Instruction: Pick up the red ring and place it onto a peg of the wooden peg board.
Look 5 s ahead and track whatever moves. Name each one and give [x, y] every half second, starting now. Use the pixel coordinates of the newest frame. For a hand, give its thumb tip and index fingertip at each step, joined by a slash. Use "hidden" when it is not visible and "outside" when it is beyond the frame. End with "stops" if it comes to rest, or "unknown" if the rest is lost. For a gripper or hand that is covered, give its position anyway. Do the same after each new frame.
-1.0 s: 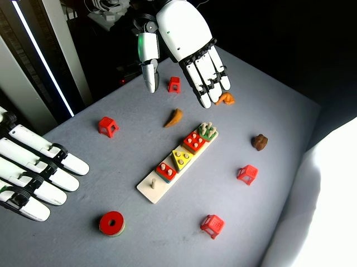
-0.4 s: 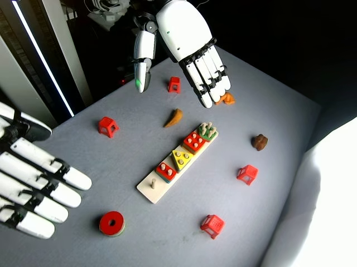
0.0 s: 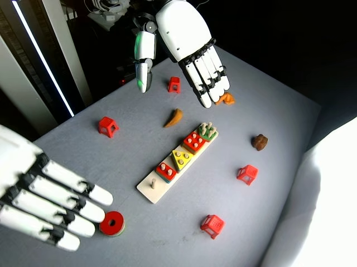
left robot hand: [59, 177]/[110, 200] [76, 199]/[132, 221] [86, 212]/[139, 240] [98, 216]/[148, 232] [100, 219]/[147, 226] [102, 220]/[134, 229] [109, 214]/[138, 223] [122, 204]/[148, 213] [148, 172]/[173, 181] [146, 170]/[171, 177] [145, 173]/[171, 179]
right robot hand: [143, 91]/[208, 106] [143, 91]/[208, 106] [144, 91]/[208, 106] [146, 91]/[209, 106] [148, 91]/[208, 106] stops

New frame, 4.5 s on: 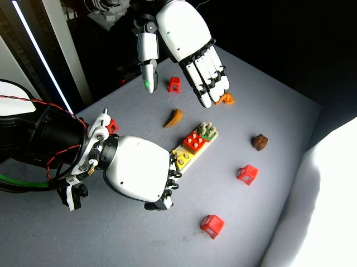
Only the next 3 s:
left robot hand: [146, 170]/[171, 177] [145, 173]/[171, 179] [144, 175]/[172, 181] [143, 178]/[172, 183] [128, 173]/[176, 185] [75, 172]/[123, 193] [44, 151]/[90, 173]

